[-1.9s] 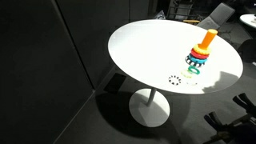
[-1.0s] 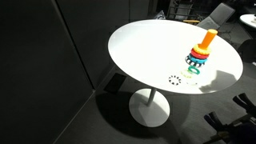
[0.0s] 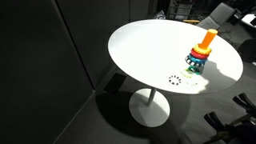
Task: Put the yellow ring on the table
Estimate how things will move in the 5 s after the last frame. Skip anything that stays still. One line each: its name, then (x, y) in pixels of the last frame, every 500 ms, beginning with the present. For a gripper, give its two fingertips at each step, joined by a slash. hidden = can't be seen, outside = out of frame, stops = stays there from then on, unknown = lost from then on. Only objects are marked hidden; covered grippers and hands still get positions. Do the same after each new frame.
gripper: (252, 25)/(232, 26) (241, 29)/(223, 30) (241, 30)/(222, 31) (231, 34)/(214, 34) (223, 40)/(207, 41) (221, 44)/(205, 46) (219, 50)/(203, 52) (215, 52)/(200, 53) (212, 50)/(197, 51) (212, 49)/(197, 51) (210, 50)/(198, 51)

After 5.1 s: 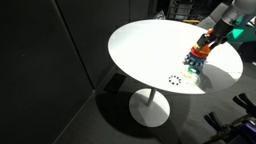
gripper: (209, 49)/(198, 51) (209, 47)/(198, 48) (205, 44)/(204, 44) (207, 40)/(205, 40) (217, 41)/(204, 41) (223, 41)/(205, 41) (219, 43)/(203, 44) (216, 46)/(200, 46) (214, 47)/(198, 47) (211, 48)/(196, 48) (210, 48)/(195, 48)

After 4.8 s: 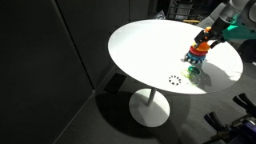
yellow ring: (201, 46) (201, 46) (200, 46) (198, 45) (197, 44) stops
ring stacking toy with orange post: (200, 48) (200, 48) (199, 47) (197, 46) (195, 45) stops
gripper: (210, 48)/(195, 48) (210, 48)/(195, 48) (210, 47)/(196, 47) (207, 46)/(196, 46) (204, 44)/(199, 44) (203, 42)/(202, 42) (207, 42)/(197, 42) (212, 42)/(197, 41) (218, 45)/(202, 42) (218, 47)/(201, 43) (215, 46)/(199, 41)

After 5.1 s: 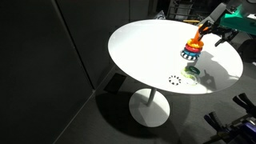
gripper: (214, 46)/(198, 41) (213, 48)/(197, 43) (210, 48)/(198, 44) (204, 47)/(202, 46) (204, 46)/(203, 45) (207, 44)/(205, 44) (216, 46)/(203, 45) (217, 42)/(201, 42) (213, 39)/(198, 40) (210, 42)/(196, 42) (208, 43)/(194, 43)

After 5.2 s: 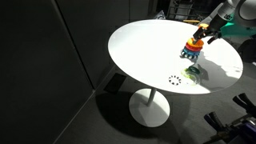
yellow ring: (195, 43) (195, 43) (195, 43) (196, 42) (197, 40) (198, 37) (198, 34) (200, 32) (202, 29) (204, 28) (206, 45)
gripper: (207, 44)/(193, 44) (206, 43)/(192, 44) (205, 44)/(191, 44) (204, 44)/(192, 44) (203, 43)/(193, 43) (203, 41)/(194, 41) (205, 36)/(196, 36) (211, 23)/(201, 22) (214, 15)/(202, 13) (214, 30)/(202, 29) (215, 43)/(203, 42)

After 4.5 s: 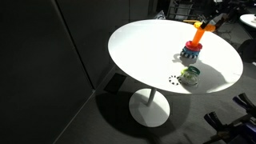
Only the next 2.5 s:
yellow ring: (204, 27) (206, 44) (207, 61) (207, 68) stops
gripper: (214, 29)/(202, 28) (215, 42)/(203, 42) (220, 45)/(203, 45) (229, 45)/(210, 46) (236, 39)/(217, 41) (241, 33)/(222, 35)

